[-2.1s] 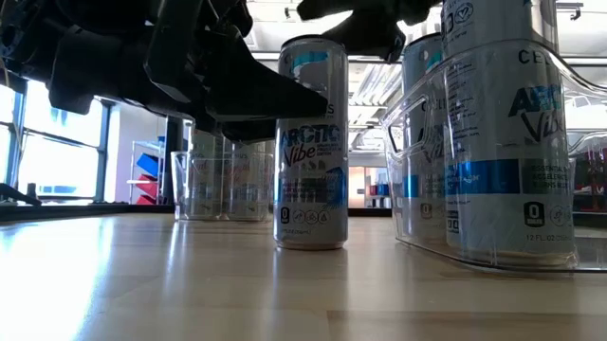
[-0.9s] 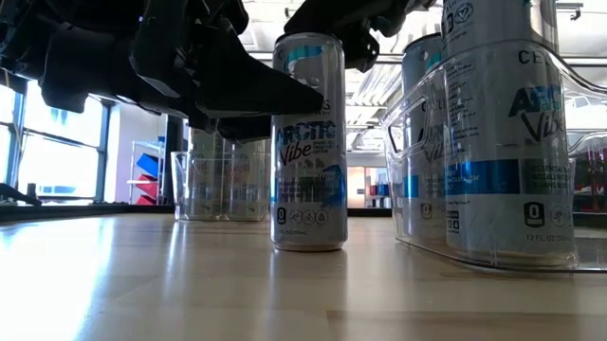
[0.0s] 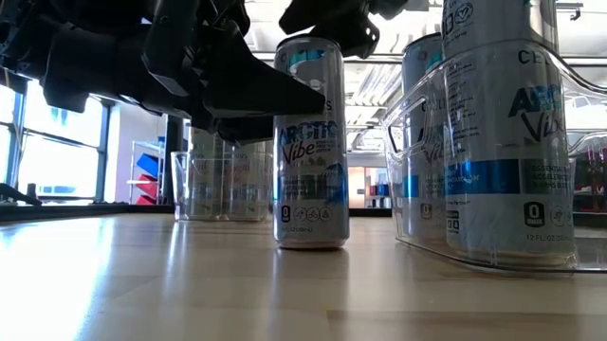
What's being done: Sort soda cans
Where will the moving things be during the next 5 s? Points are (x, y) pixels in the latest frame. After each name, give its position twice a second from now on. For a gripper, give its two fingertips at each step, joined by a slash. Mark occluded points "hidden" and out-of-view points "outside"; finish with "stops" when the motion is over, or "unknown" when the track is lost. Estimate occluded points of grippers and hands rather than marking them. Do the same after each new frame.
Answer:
silver and blue Arctic Vibe can: (310, 143) (310, 143) (310, 142) (322, 112) (365, 2) hidden hidden (601, 58) (588, 132) (582, 131) (582, 131)
robot's left gripper: (320, 133)/(324, 115) (320, 133)/(324, 116) (319, 133)/(322, 116) (314, 153)/(315, 134) (304, 166)/(309, 151) (305, 162)/(309, 143) (306, 160)/(311, 139) stops
robot's right gripper: (281, 48)/(289, 78) (287, 31)/(292, 59) (286, 81)/(292, 101) (287, 54)/(295, 73) outside outside outside outside (548, 29)/(521, 64) outside/(517, 44) outside/(491, 3)

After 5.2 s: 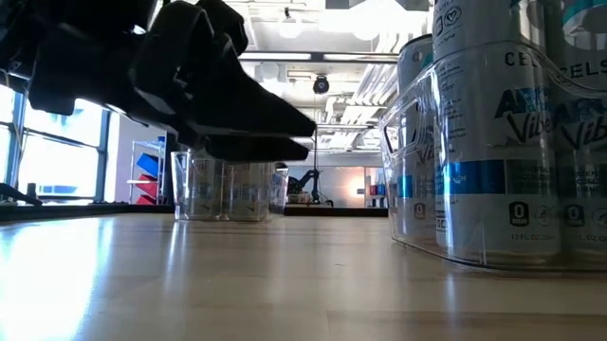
clear plastic bin: (228, 187) (228, 187) (228, 187) (228, 187) (213, 187) (207, 187) (205, 187) stops
silver and green can: (206, 170) (206, 170) (206, 170) (207, 170) (199, 170) (198, 170) (196, 178) (194, 189) (193, 197) stops
silver and orange can: (247, 170) (247, 170) (247, 170) (247, 170) (240, 170) (240, 170) (236, 170) (230, 170) stops
silver slim can: (260, 172) (260, 172) (260, 172) (260, 172) hidden hidden hidden hidden (195, 174) stops
robot's left gripper: (308, 155)/(316, 132) (247, 97)/(249, 85) (217, 127)/(211, 134) (218, 169)/(216, 177) (213, 177)/(213, 179) (206, 181)/(205, 181) (200, 184)/(199, 185) (188, 188)/(181, 195) (197, 148)/(194, 153) (197, 89)/(200, 86) (195, 86)/(200, 84)
robot's right gripper: outside/(448, 31) outside outside outside outside outside outside outside outside outside outside/(269, 15)

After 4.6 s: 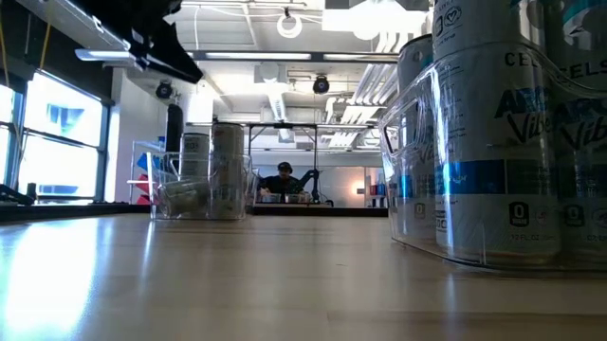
silver and green can: (193, 197) (193, 197) (193, 197) (193, 197) (193, 197) (192, 197) (190, 197) (188, 196) (186, 194) (184, 181) (181, 171)
robot's left gripper: (199, 82)/(203, 79) (194, 86)/(199, 85) (176, 115)/(183, 115) (133, 161)/(142, 161) (112, 186)/(123, 186) (132, 180)/(143, 180) (134, 174)/(145, 175) (135, 169)/(146, 170) (137, 173)/(148, 175) (141, 175)/(152, 177) (154, 162)/(163, 164)
robot's right gripper: outside (257, 7)/(272, 32) (261, 104)/(272, 111) (250, 148)/(254, 149) (258, 166)/(261, 167) (247, 170)/(250, 170) (244, 174)/(247, 175) (240, 173)/(243, 174) (231, 166)/(234, 167) (213, 139)/(215, 141) (200, 126)/(202, 130)

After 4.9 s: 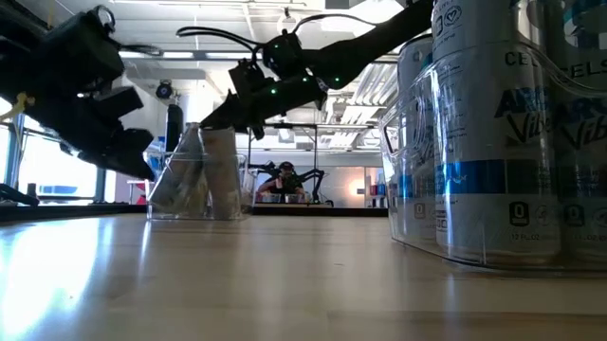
clear plastic bin: (199, 187) (192, 186) (187, 186) (187, 186) (187, 186) (187, 186) (187, 186) (187, 186) (187, 186) (189, 186) (193, 186)
silver and green can: (182, 170) (177, 173) (171, 176) (168, 175) (175, 192) (175, 192) (175, 192) (175, 192) (175, 192) (176, 192) (181, 189)
silver slim can: (193, 174) (190, 174) (185, 174) (182, 174) stops
robot's left gripper: (147, 172)/(157, 175) (189, 77)/(198, 76) (177, 85)/(182, 85) (124, 150)/(127, 150) (140, 115)/(143, 114) (88, 166)/(91, 164) (106, 180)/(109, 180) (109, 176)/(113, 176) (122, 184)/(125, 185) (134, 177)/(137, 178) (139, 180)/(143, 180)
robot's right gripper: (200, 127)/(202, 131) (199, 127)/(201, 130) (200, 129)/(202, 132) (185, 111)/(187, 114) (194, 95)/(196, 98) (234, 140)/(237, 142) (228, 143)/(232, 146) (229, 149)/(233, 151) (246, 141)/(248, 142) (242, 149)/(240, 148) (243, 152)/(245, 150)

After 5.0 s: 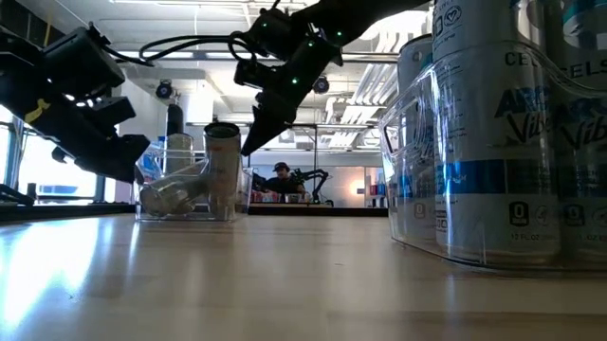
clear plastic bin: (193, 186) (193, 186) (193, 186) (193, 186) (193, 186) (193, 186) (193, 186) (194, 186) (204, 186) (222, 187) (222, 187)
silver and green can: (181, 189) (181, 189) (181, 189) (181, 189) (181, 189) (181, 189) (183, 190) (185, 192) (193, 195) (208, 194) (209, 194)
silver and orange can: (223, 171) (223, 171) (223, 171) (223, 171) (223, 171) (223, 171) (225, 171) (226, 168) (230, 167) (243, 171) (249, 171)
silver slim can: (179, 174) (179, 174) (179, 174) (179, 174) (179, 174) (179, 174) (180, 174) (181, 174) (185, 174) (192, 173) (191, 173)
robot's left gripper: (139, 180)/(143, 180) (136, 185)/(139, 186) (133, 182)/(137, 182) (137, 181)/(141, 181) (137, 182)/(140, 182) (137, 182)/(140, 182) (137, 182)/(140, 182) (137, 182)/(141, 182) (151, 172)/(154, 172) (174, 144)/(177, 144) (174, 144)/(177, 143)
robot's right gripper: (243, 152)/(245, 150) (273, 144)/(277, 143) (276, 111)/(283, 114) (244, 68)/(252, 74) (204, 117)/(217, 113) (211, 153)/(223, 141) (215, 147)/(224, 143) (217, 128)/(228, 137) (216, 136)/(227, 146) (223, 135)/(235, 145) (232, 105)/(243, 116)

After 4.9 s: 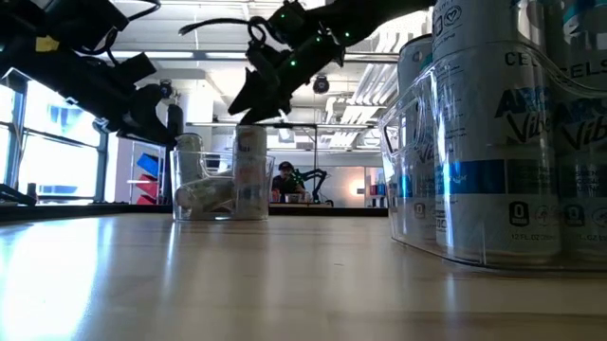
clear plastic bin: (222, 187) (221, 187) (220, 187) (217, 186) (211, 186) (206, 186) (205, 185) (201, 185) (180, 184) stops
silver and green can: (210, 194) (209, 194) (208, 194) (206, 192) (200, 188) (195, 181) (189, 173) (179, 173) (154, 180) (155, 180) (166, 186)
silver and orange can: (249, 171) (249, 171) (249, 171) (246, 171) (240, 170) (234, 170) (230, 169) (219, 167) (181, 163) stops
silver slim can: (192, 173) (191, 173) (190, 173) (189, 173) (188, 173) (188, 173) (194, 174) (205, 178) (217, 191) (216, 192) (217, 196)
robot's left gripper: (175, 143)/(177, 143) (170, 147)/(176, 146) (131, 181)/(142, 181) (150, 174)/(160, 171) (148, 174)/(158, 172) (148, 176)/(158, 174) (149, 175)/(160, 172) (184, 110)/(193, 107) (186, 91)/(193, 89) (175, 80)/(177, 78) (137, 92)/(138, 89)
robot's right gripper: (231, 111)/(243, 122) (260, 101)/(271, 109) (262, 156)/(270, 157) (257, 167)/(260, 169) (247, 161)/(249, 163) (232, 147)/(233, 149) (207, 125)/(209, 128) (199, 122)/(201, 125) (195, 124)/(196, 126) (189, 116)/(190, 119) (205, 112)/(209, 113)

